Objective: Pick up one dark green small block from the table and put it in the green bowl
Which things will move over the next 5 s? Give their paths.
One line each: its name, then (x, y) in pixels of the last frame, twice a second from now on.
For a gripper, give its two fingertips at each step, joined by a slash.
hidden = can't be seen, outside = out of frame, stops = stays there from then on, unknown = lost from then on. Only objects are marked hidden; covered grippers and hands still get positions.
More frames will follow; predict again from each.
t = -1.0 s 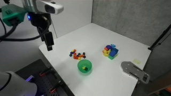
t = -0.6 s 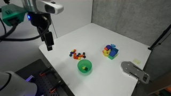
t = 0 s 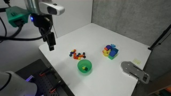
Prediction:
gripper: (51, 51)/(46, 42) (62, 49)/(55, 43) (67, 50)/(60, 45) (69, 50)/(63, 46) (70, 51)/(63, 47) (72, 52)/(66, 48) (71, 54)/(66, 50) (71, 56)/(66, 53) (71, 56)/(66, 53) (72, 56)/(67, 54) (72, 57)/(68, 55)

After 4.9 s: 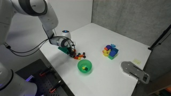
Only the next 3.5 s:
dark green small block: (71, 55) (71, 55) (75, 51) (78, 58) (82, 64) (84, 66) stops
gripper: (72, 57)/(68, 54) (72, 56)/(71, 55) (75, 53)/(73, 52) (81, 56)/(80, 54) (86, 64)/(84, 61) (85, 63)/(81, 58) (82, 55)/(75, 51) (79, 44)/(72, 40)

